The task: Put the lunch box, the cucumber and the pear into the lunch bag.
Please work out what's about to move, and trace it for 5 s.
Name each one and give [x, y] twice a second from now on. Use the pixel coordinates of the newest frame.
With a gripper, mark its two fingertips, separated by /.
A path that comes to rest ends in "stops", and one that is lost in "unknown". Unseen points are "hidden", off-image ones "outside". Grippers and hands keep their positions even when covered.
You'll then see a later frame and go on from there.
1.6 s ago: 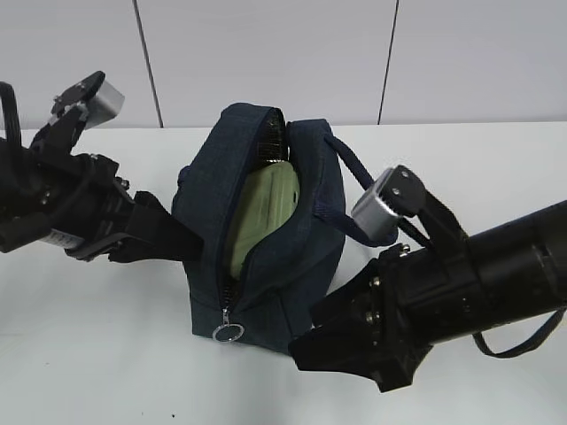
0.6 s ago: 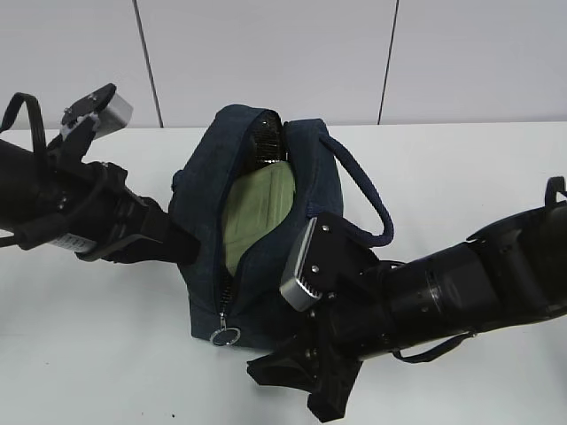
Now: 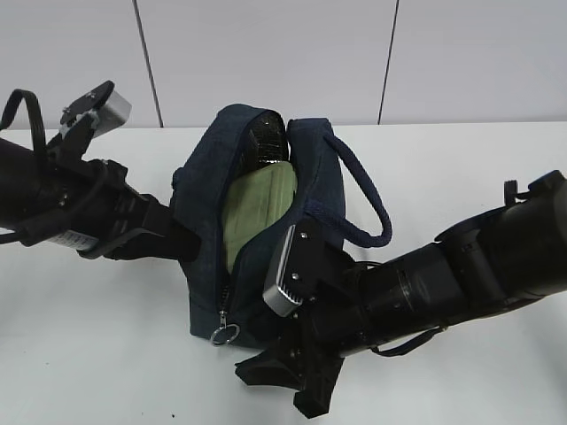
robot's right gripper: [239, 375]/[249, 336] [228, 357]/[238, 319] [229, 364]/[236, 324] [241, 351]/[247, 310] [219, 383]/[224, 340] [222, 389]/[228, 346] [230, 366]/[240, 328] [230, 349]/[242, 308] [226, 355]/[239, 314] [220, 338]/[235, 302] [232, 324]/[240, 307]

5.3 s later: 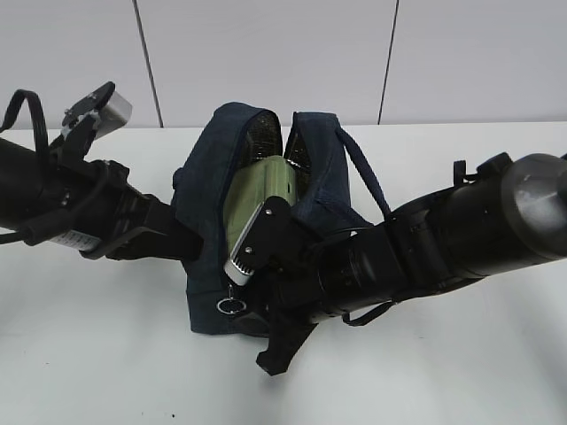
dark blue lunch bag: [262, 223] [262, 223] [261, 223] [261, 223] [262, 223] [260, 220] [259, 219] [258, 217] [257, 215] [253, 203] [255, 206]
robot's left gripper: [200, 249]/[200, 249] [200, 250]/[200, 250] [200, 250]/[200, 250] [200, 249]/[201, 249] [202, 249]/[202, 249] [203, 247]/[203, 247] [199, 247]/[206, 247] [192, 251]/[209, 250] [193, 249]/[210, 248] [201, 230]/[217, 228] [200, 216]/[217, 214]
robot's right gripper: [237, 322]/[244, 306] [236, 318]/[238, 312] [221, 330]/[230, 311] [227, 320]/[227, 319] [234, 327]/[234, 327] [240, 308]/[240, 307] [233, 276]/[233, 275] [235, 248]/[235, 247] [221, 209]/[221, 208] [212, 164]/[212, 164] [219, 185]/[219, 184]

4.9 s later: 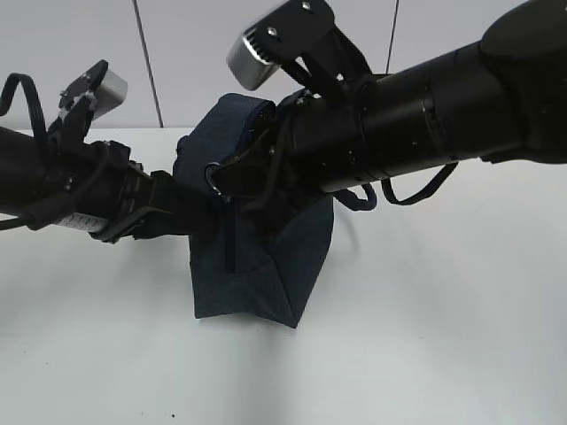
dark blue lunch bag: [254, 205] [258, 209] [259, 212] [260, 216] [259, 221] [258, 229] [260, 244] [262, 259] [263, 268] stops
robot's left gripper: [200, 223]/[216, 222] [204, 210]/[220, 208] [210, 215]/[210, 215] [210, 232]/[211, 232] [206, 246]/[206, 246] [206, 256]/[206, 256] [205, 281]/[206, 281] [203, 301]/[203, 301] [204, 299]/[204, 299] [197, 246]/[210, 245] [194, 152]/[213, 144]
robot's right gripper: [219, 182]/[219, 181] [218, 195]/[218, 194] [223, 187]/[224, 186] [234, 172]/[234, 172] [233, 164]/[234, 164] [236, 135]/[237, 134] [269, 107]/[269, 106] [255, 103]/[256, 103] [273, 110]/[274, 110] stops

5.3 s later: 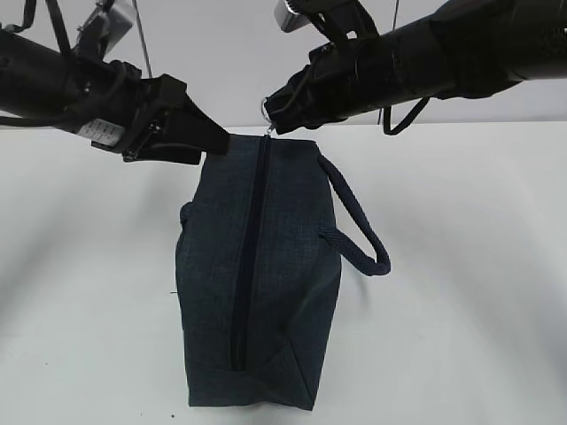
dark blue lunch bag: [260, 269] [262, 272] [258, 273] [246, 260] [238, 243] [236, 237] [238, 239] stops
robot's left gripper: [208, 154]/[227, 145] [239, 159]/[249, 154] [245, 171]/[246, 170] [239, 151]/[240, 151] [245, 120]/[246, 120] [250, 124]/[251, 124] [260, 136]/[264, 135] [229, 109]/[251, 109] [106, 53]/[139, 58] outside outside
robot's right gripper: [274, 109]/[274, 109] [274, 109]/[274, 109] [275, 111]/[276, 110] [292, 109]/[292, 109] [308, 127]/[309, 127] [308, 122]/[317, 120] [316, 81]/[341, 72] [364, 118]/[390, 106] [449, 131]/[473, 120] [548, 64]/outside outside

